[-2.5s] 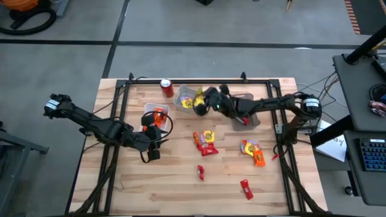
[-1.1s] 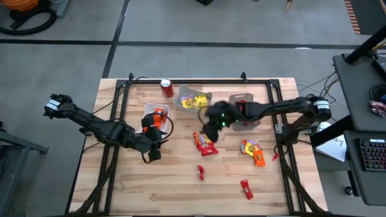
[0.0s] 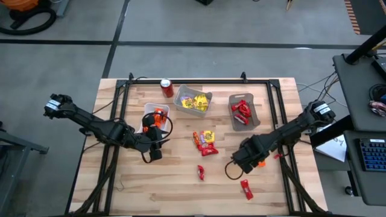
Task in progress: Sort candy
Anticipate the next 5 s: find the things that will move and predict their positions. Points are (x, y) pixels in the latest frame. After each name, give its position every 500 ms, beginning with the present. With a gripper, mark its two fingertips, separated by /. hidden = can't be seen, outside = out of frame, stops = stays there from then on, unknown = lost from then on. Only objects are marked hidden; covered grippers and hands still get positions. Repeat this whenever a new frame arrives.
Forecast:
orange candy packet: (259, 158) (259, 159) (260, 160) (254, 160) (224, 160) (194, 159) (191, 160) (188, 160) (180, 151) (169, 135) (158, 125)
robot's left gripper: (168, 133)/(169, 138) (168, 133)/(169, 139) (168, 133)/(170, 139) (172, 143)/(172, 149) (179, 147)/(178, 153) (184, 146)/(183, 156) (187, 155)/(184, 166) (186, 159)/(182, 168) (185, 160)/(185, 161) (176, 145)/(176, 145) (148, 122)/(148, 122)
robot's right gripper: (256, 162)/(260, 159) (257, 162)/(263, 157) (255, 163)/(260, 160) (259, 165)/(259, 165) (227, 157)/(227, 157) (198, 162)/(198, 162) (193, 165)/(192, 164) (191, 159)/(191, 159) (191, 158)/(191, 158) (191, 150)/(191, 143) (191, 150)/(191, 142)

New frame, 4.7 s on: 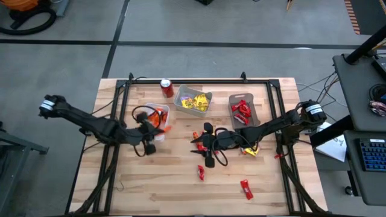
orange candy packet: (165, 129) (154, 122) (156, 128) hidden hidden hidden hidden hidden hidden hidden hidden
robot's left gripper: (164, 131)/(164, 131) (148, 123)/(148, 124) (152, 123)/(154, 126) (164, 128)/(165, 132) (170, 133)/(171, 137) (171, 135)/(172, 138) (172, 135)/(172, 138) (172, 135)/(173, 138) (173, 135)/(174, 138) stops
robot's right gripper: (191, 150)/(191, 142) (191, 150)/(191, 142) (191, 150)/(191, 142) (199, 151)/(201, 145) (226, 157)/(230, 153) (248, 159)/(252, 154) (254, 158)/(259, 152) (253, 154)/(256, 150) (256, 152)/(256, 152) (251, 155)/(251, 155) (227, 140)/(227, 140)

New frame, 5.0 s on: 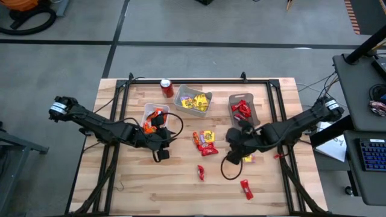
yellow and purple candy packet: (248, 156) (248, 155) (249, 155) (250, 155) (250, 155) hidden (223, 130) (204, 103) (197, 98) (189, 102) (189, 102)
robot's left gripper: (176, 134)/(176, 137) (176, 134)/(176, 137) (176, 134)/(177, 137) (176, 134)/(176, 138) (176, 134)/(176, 138) (176, 134)/(176, 138) (176, 134)/(177, 138) (172, 138)/(172, 142) (167, 136)/(168, 140) (167, 136)/(168, 140) (169, 139)/(170, 142)
robot's right gripper: (227, 140)/(227, 140) (239, 158)/(239, 158) (244, 158)/(249, 154) (248, 159)/(257, 153) (248, 159)/(253, 156) (249, 157)/(250, 156) (223, 130)/(223, 130) (206, 106)/(207, 106) (199, 97)/(200, 97) (193, 100)/(196, 98) (193, 107)/(197, 102)

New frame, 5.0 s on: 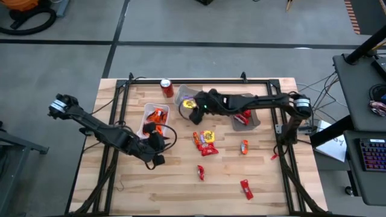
slim orange candy bar: (196, 139) (196, 139) (196, 139) (196, 139) (196, 139) (196, 139) (197, 140) (195, 139) (181, 131) (167, 123) (162, 120)
robot's left gripper: (169, 139)/(170, 142) (178, 147)/(178, 151) (184, 148)/(184, 152) (190, 143)/(189, 151) (195, 142)/(193, 151) (198, 137)/(197, 145) (198, 138)/(197, 144) (199, 142)/(199, 142) (174, 125)/(175, 126) (160, 122)/(160, 123) (158, 121)/(159, 123)
robot's right gripper: (193, 107)/(197, 102) (206, 146)/(208, 139) (223, 159)/(226, 151) (233, 159)/(236, 150) (237, 150)/(240, 142) (238, 146)/(242, 138) (235, 146)/(239, 138) (223, 146)/(226, 138) (217, 141)/(222, 133) stops

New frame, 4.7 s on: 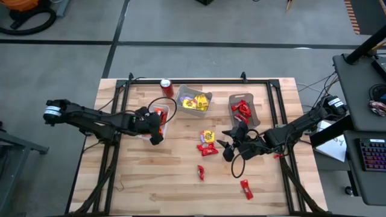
robot's left gripper: (159, 123)/(159, 124) (158, 121)/(160, 124) (158, 120)/(161, 125) (154, 121)/(157, 128) (158, 122)/(161, 129) (166, 124)/(168, 132) (165, 122)/(168, 130) (165, 123)/(168, 130) (167, 124)/(169, 132) (167, 124)/(169, 132) (170, 129)/(172, 137)
robot's right gripper: (217, 140)/(222, 133) (217, 140)/(222, 133) (216, 143)/(220, 137) (212, 150)/(216, 144) (223, 162)/(229, 160) (237, 169)/(244, 168) (242, 180)/(250, 177) (245, 194)/(253, 189) (243, 192)/(250, 187) (244, 188)/(245, 187) (229, 174)/(229, 174)

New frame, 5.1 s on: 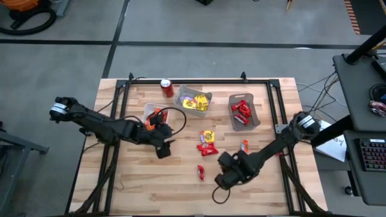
red candy bar: hidden (212, 153) (206, 147) (203, 139) (212, 128) (228, 118) (242, 110) (242, 109) stops
robot's left gripper: (173, 131)/(175, 139) (175, 135)/(177, 143) (181, 135)/(182, 144) (181, 139)/(181, 148) (182, 135)/(183, 144) (179, 131)/(181, 140) (181, 132)/(183, 141) (186, 138)/(188, 147) (193, 144)/(195, 153) (203, 136)/(204, 144) (206, 130)/(208, 140)
robot's right gripper: (226, 170)/(226, 169) (214, 154)/(215, 153) (206, 145)/(207, 144) (202, 137)/(203, 136) (210, 126)/(211, 126) (245, 105)/(245, 104) (242, 110)/(245, 108) (234, 110)/(238, 107) (228, 127)/(231, 123) (230, 134)/(232, 129) (229, 130)/(232, 126)

